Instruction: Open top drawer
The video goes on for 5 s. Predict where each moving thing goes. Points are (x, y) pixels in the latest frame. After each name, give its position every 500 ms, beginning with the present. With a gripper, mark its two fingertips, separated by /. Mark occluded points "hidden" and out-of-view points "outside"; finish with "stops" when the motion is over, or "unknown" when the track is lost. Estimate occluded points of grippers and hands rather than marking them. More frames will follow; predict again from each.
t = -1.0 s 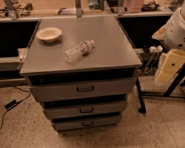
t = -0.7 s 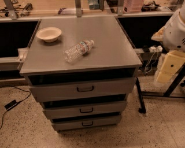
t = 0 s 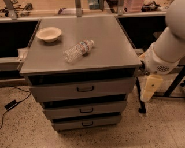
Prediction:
grey top drawer: (83, 86) (83, 86) (83, 86) (83, 86) (83, 86) (83, 86) (83, 86) (83, 86) (83, 86) (83, 89) (83, 92)
robot gripper with yellow fingers: (139, 58)/(144, 101) (130, 70)/(137, 111) (125, 77)/(135, 116) (116, 85)/(130, 120) (111, 86)/(125, 119) (112, 82)/(125, 114) (112, 79)/(125, 110) (111, 78)/(121, 107) (110, 77)/(116, 103) (111, 83)/(116, 100) (111, 89)/(115, 99)

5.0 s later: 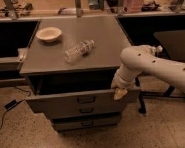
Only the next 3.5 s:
grey top drawer: (83, 92) (83, 94) (84, 97) (84, 101) (84, 103) (84, 103) (85, 108) (85, 113)
robot gripper with yellow fingers: (111, 89)/(115, 99) (112, 92)/(117, 103) (114, 97)/(120, 111) (114, 98)/(124, 119) (113, 89)/(129, 124) (115, 101)/(128, 130) (119, 114)/(127, 133) (122, 123)/(127, 135)

